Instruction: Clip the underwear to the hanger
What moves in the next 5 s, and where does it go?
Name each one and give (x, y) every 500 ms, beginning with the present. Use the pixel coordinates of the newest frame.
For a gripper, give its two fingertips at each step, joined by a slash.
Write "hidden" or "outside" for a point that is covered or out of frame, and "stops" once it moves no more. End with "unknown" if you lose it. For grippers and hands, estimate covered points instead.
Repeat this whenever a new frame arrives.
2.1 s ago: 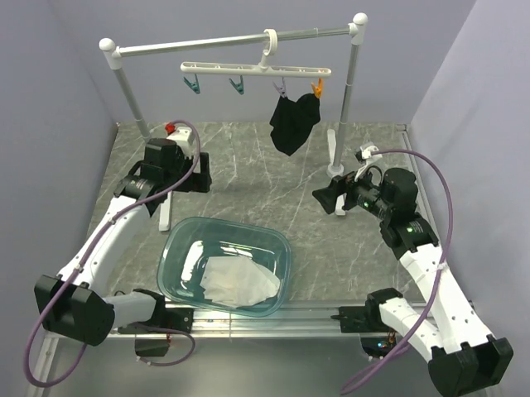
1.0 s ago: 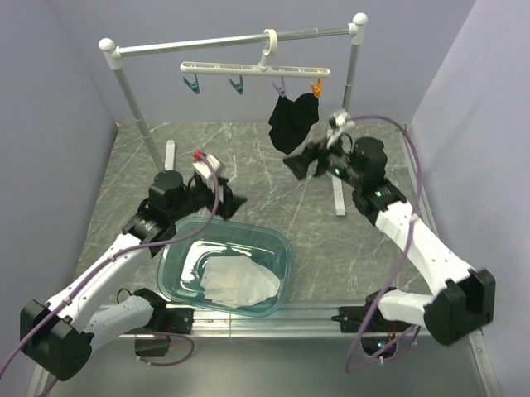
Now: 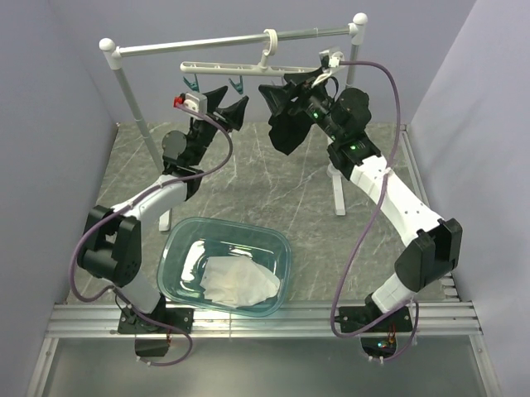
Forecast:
white underwear: (238, 281) (238, 281) (238, 281) (238, 281) (238, 281) (238, 281) (238, 281) (238, 281) (238, 281) (240, 280) (246, 272)
white clip hanger: (257, 68) (257, 68) (263, 68) (270, 68) (271, 68) (265, 68) (266, 67) (266, 67) (268, 69) stops
teal clip: (238, 85) (238, 85) (246, 88) (252, 90) hidden (250, 94) (251, 95) (251, 96) (253, 98) stops
teal clip: (193, 84) (193, 85) (201, 94) hidden hidden (209, 100) (211, 101) (213, 101) (214, 104) (216, 107) (216, 108)
black underwear: (294, 123) (294, 123) (298, 119) (304, 117) (303, 114) (297, 115) (298, 113) stops
robot's left gripper: (228, 88)/(247, 96) (240, 84)/(248, 88) (249, 89)/(253, 92) (253, 91)/(257, 93) (255, 92)/(259, 95) (248, 95)/(261, 106) (229, 148)/(240, 162) (246, 237)/(247, 254) (270, 256)/(265, 275) (271, 270)/(271, 272) (265, 246)/(265, 246)
robot's right gripper: (260, 86)/(283, 76) (257, 80)/(278, 72) (247, 86)/(266, 79) (243, 90)/(265, 82) (244, 86)/(257, 81) (249, 80)/(250, 80) (248, 81)/(250, 80) (248, 82)/(250, 81) (249, 83)/(251, 82) (251, 87)/(254, 85) (251, 87)/(254, 85)

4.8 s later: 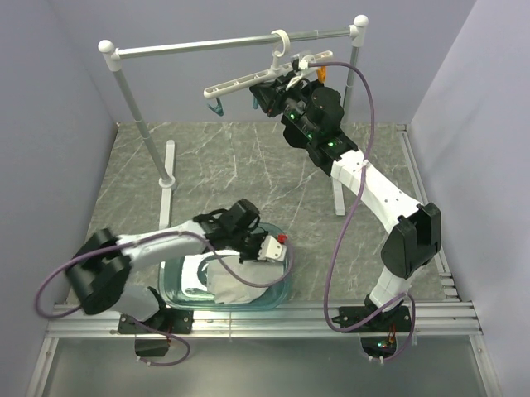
white underwear: (243, 279) (249, 265) (248, 260) (257, 252) (237, 247) (245, 265) (253, 271) (253, 271) (253, 271) (252, 271) (256, 265)
robot's left gripper: (269, 260)/(269, 260) (251, 241)/(251, 241) (248, 229)/(248, 229) (265, 231)/(265, 231) (233, 215)/(233, 215) (257, 238)/(257, 238) (253, 223)/(258, 243) (243, 252)/(245, 269) (249, 255)/(250, 263) (248, 264)/(248, 264) (263, 235)/(263, 235)

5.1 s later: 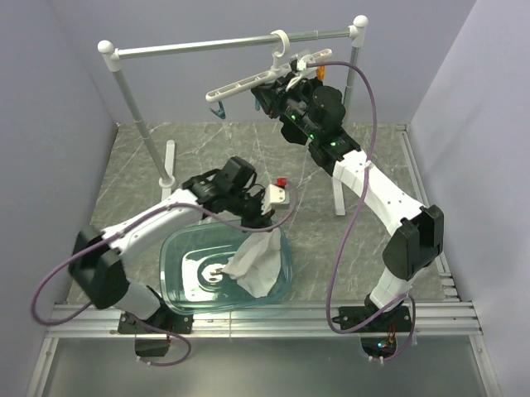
white underwear: (257, 263) (258, 268) (258, 269) (258, 269) (258, 269) (258, 269) (257, 269) (257, 266) (262, 229) (247, 200) (250, 179)
teal clip: (219, 111) (220, 112) (221, 114) (223, 116) (227, 119) (227, 119) (227, 119) (227, 119) (225, 117) (221, 110) (217, 107)
robot's left gripper: (271, 231)/(271, 231) (284, 235)/(285, 242) (257, 239)/(262, 260) (266, 246)/(272, 268) (278, 252)/(284, 273) (275, 256)/(280, 272) (277, 263)/(278, 266) (272, 253)/(272, 253) (268, 213)/(268, 213) (251, 174)/(251, 174) (252, 149)/(252, 149)

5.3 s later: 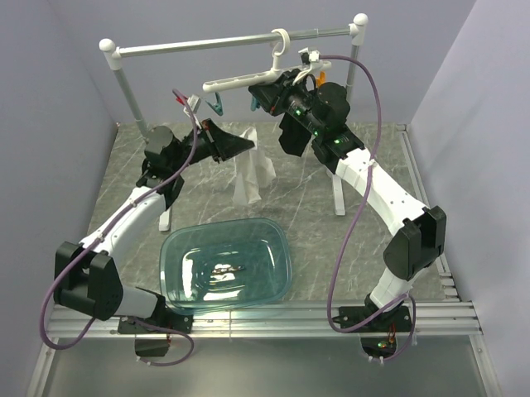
white underwear: (252, 168) (252, 163) (258, 157) (259, 154) (259, 150) (260, 146) (262, 143) (261, 143) (262, 145) (253, 143) (252, 137)
teal clip: (255, 102) (256, 102) (257, 102) (257, 101) (257, 101) (256, 101) (255, 100) (253, 97) (252, 93) (251, 89) (249, 85)
teal clip: (215, 105) (217, 104) (219, 104) (218, 104) (218, 103) (217, 104) (216, 105) (214, 102) (211, 99) (209, 90) (207, 85)
robot's left gripper: (253, 143)/(253, 143) (252, 137)/(252, 137) (254, 129)/(254, 129) (254, 123)/(254, 123) (258, 120)/(258, 120) (259, 117)/(259, 117) (259, 112)/(259, 112) (259, 113)/(259, 113) (260, 117)/(260, 117) (248, 128)/(250, 127) (226, 134)/(234, 134)
robot's right gripper: (251, 86)/(254, 86) (252, 86)/(254, 85) (254, 85)/(256, 85) (254, 85)/(256, 85) (253, 85)/(255, 85) (253, 85)/(255, 85) (253, 86)/(255, 86) (250, 87)/(258, 85) (249, 87)/(260, 84) (252, 86)/(264, 84) (255, 88)/(268, 86)

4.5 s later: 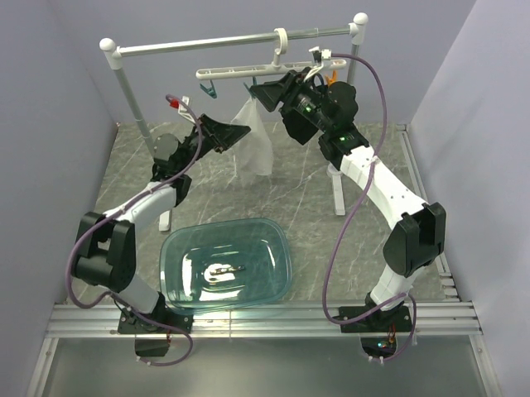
white underwear: (252, 142) (253, 137) (255, 138) (256, 135) (257, 137) (254, 138) (259, 139) (261, 134) stops
robot's left gripper: (247, 128)/(249, 127) (224, 134)/(233, 134) (213, 129)/(225, 130) (200, 104)/(216, 106) (188, 87)/(204, 85) (192, 81)/(201, 80) (200, 81)/(200, 81) (203, 82)/(203, 82) (207, 85)/(207, 85) (208, 86)/(208, 86) (206, 91)/(211, 89)
robot's right gripper: (252, 86)/(264, 84) (255, 88)/(268, 86) (257, 89)/(268, 87) (261, 94)/(270, 92) (260, 106)/(267, 103) (245, 110)/(252, 103) (226, 102)/(232, 94) (214, 98)/(220, 88) (212, 99)/(221, 88) (212, 99)/(219, 89) (216, 96)/(216, 96)

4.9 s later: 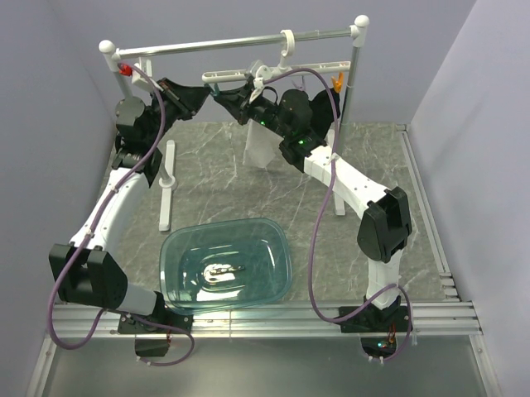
robot's left gripper: (208, 89)/(209, 88) (198, 92)/(213, 92) (207, 86)/(221, 85) (208, 84)/(222, 84) (203, 90)/(219, 88) (207, 89)/(221, 88) (219, 88)/(219, 88) (215, 86)/(216, 86) (215, 86)/(216, 86) (218, 83)/(219, 83) (222, 78)/(223, 78)
robot's right gripper: (216, 95)/(216, 95) (216, 96)/(217, 95) (216, 98)/(217, 96) (217, 98)/(219, 96) (217, 99)/(219, 97) (218, 100)/(219, 98) (220, 103)/(224, 98) (238, 138)/(248, 124) (266, 169)/(275, 167) (268, 166)/(276, 171) (270, 162)/(278, 168)

